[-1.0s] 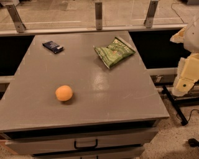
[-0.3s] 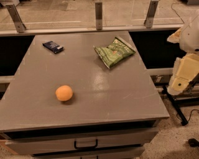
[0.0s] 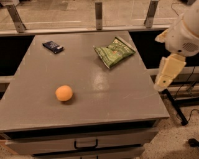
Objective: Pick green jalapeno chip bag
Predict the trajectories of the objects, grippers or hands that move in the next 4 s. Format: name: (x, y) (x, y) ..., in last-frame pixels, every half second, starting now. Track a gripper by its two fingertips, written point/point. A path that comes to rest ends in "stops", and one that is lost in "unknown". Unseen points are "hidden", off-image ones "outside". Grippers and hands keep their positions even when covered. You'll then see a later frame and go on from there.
green jalapeno chip bag: (114, 52) (114, 52) (114, 52) (113, 52) (112, 52) (111, 52) (106, 54) (99, 52) (93, 38)
robot gripper: (158, 89)/(155, 39) (137, 82)/(140, 39) (125, 77)/(131, 40) (117, 74)/(125, 41) (109, 71)/(119, 42) (108, 67)/(117, 45) (108, 61)/(111, 52) (104, 51)/(106, 45) (100, 36)/(101, 29)

